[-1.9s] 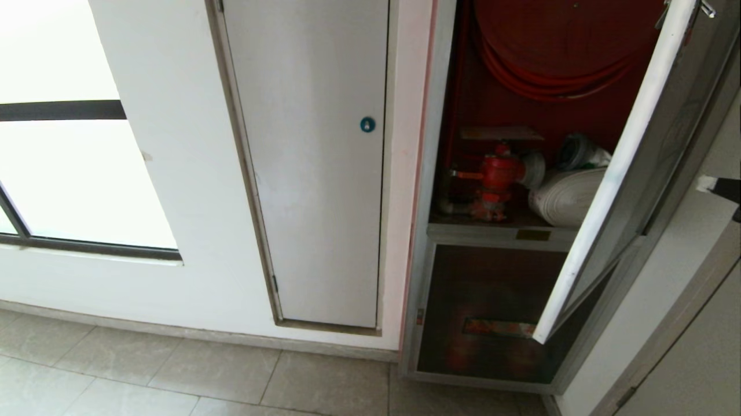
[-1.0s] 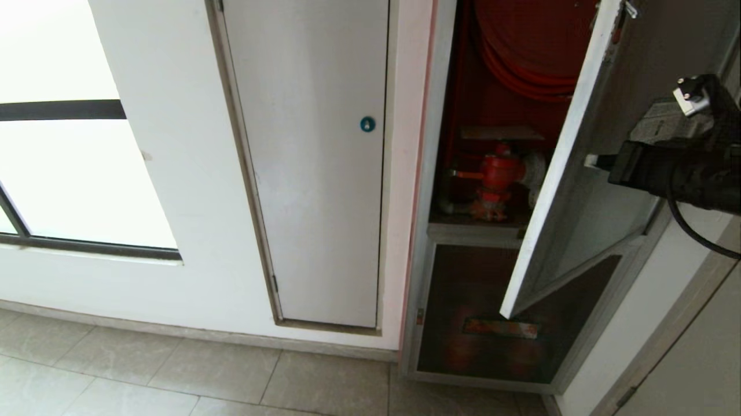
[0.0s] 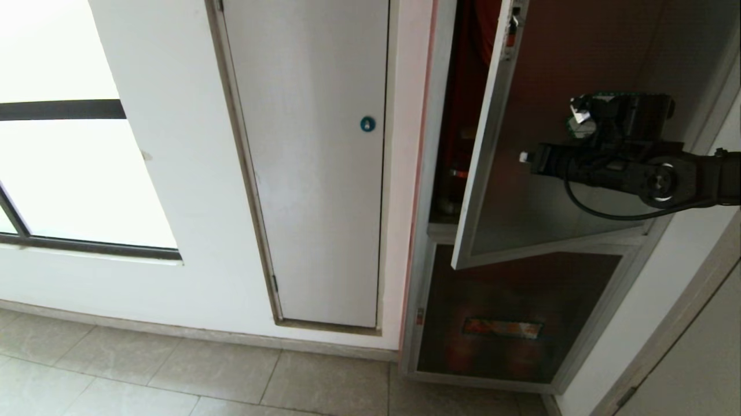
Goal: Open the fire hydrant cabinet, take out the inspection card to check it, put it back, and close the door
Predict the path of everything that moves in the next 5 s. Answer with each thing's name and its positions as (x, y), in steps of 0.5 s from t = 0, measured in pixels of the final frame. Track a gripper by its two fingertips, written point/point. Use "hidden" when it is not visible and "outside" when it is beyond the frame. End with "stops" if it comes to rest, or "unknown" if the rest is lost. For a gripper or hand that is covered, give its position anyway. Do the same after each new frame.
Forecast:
black robot gripper: (521, 154)/(520, 159) (540, 163)/(538, 170) outside outside outside outside outside outside outside outside outside

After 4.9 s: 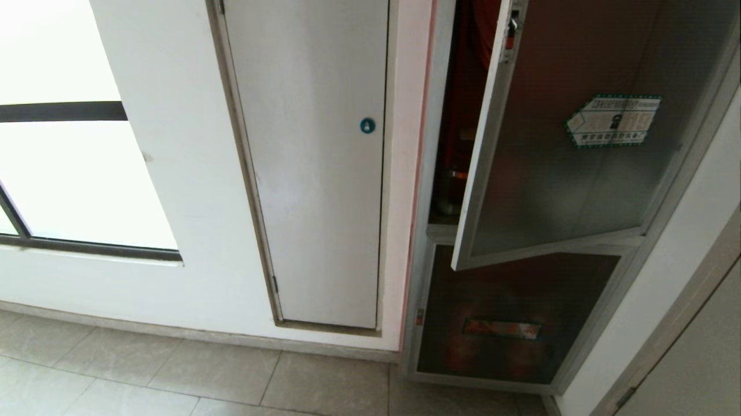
glass hydrant cabinet door: (585, 118) (585, 118) (585, 118) (603, 124) (629, 148) (657, 199) (687, 303) (713, 382) (726, 399) stops

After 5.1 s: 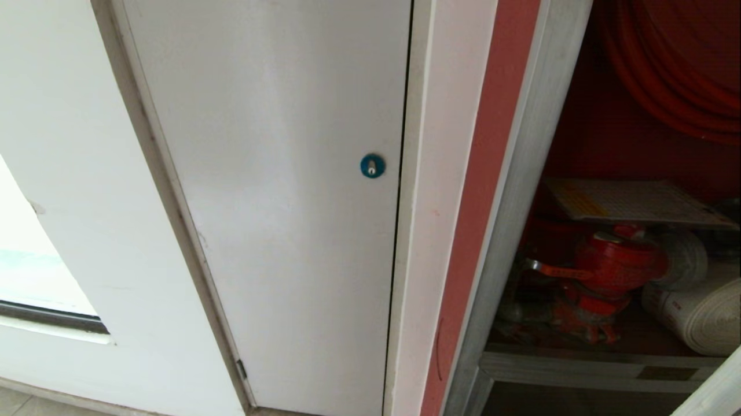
glass hydrant cabinet door: (726, 399) (726, 399) (726, 399) (720, 385) (691, 315) (668, 240) (652, 203) (641, 193) stops
black robot gripper: outside outside outside outside (698, 268)/(696, 281) (648, 221)/(646, 233) (599, 197)/(596, 208) (576, 189)/(573, 198) (569, 186)/(567, 196) (572, 181)/(570, 190) (612, 134)/(610, 145)

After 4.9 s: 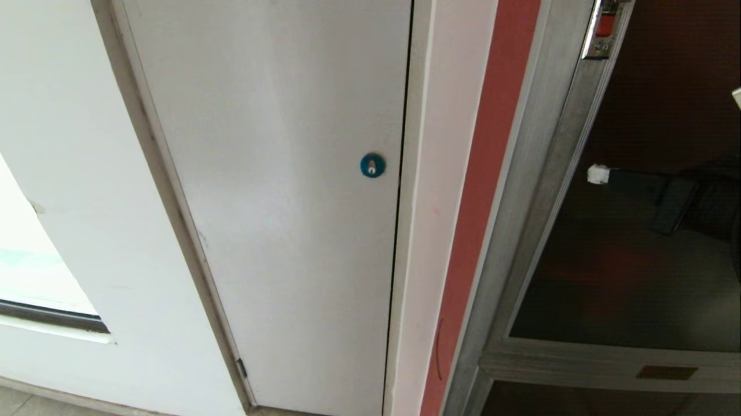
black robot gripper: (591, 169)/(589, 179) (670, 39)/(665, 52) outside outside outside outside outside outside outside outside (608, 0)/(607, 8)

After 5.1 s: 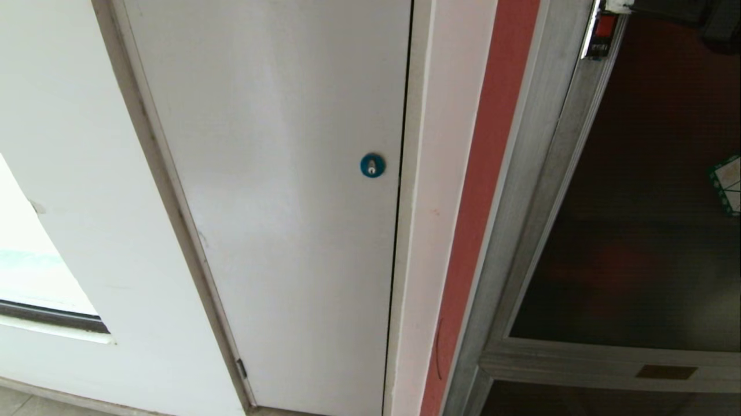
black robot gripper: (608, 0)/(607, 8) (599, 5)/(597, 15) (594, 10)/(592, 22) (593, 13)/(591, 24) (593, 16)/(591, 27) (592, 18)/(590, 28) (592, 19)/(589, 29) (594, 16)/(592, 26) (598, 9)/(595, 21) stops

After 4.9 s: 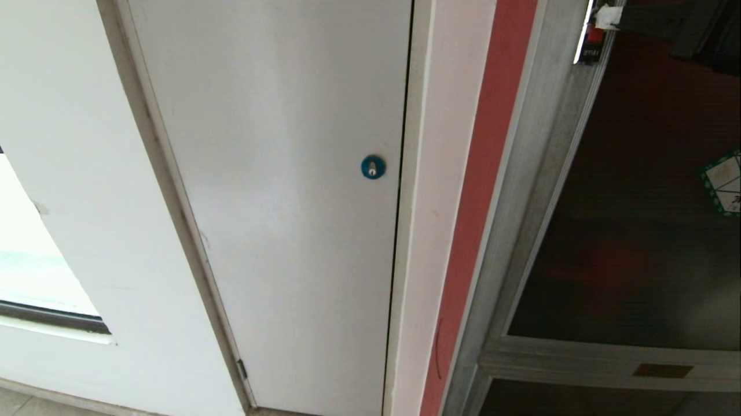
black robot gripper: (599, 12)/(596, 23) (606, 28)/(604, 39) (634, 20)/(632, 31) outside outside outside (609, 2)/(608, 9) (606, 15)/(603, 27) (614, 18)/(611, 29) (634, 13)/(632, 24) outside

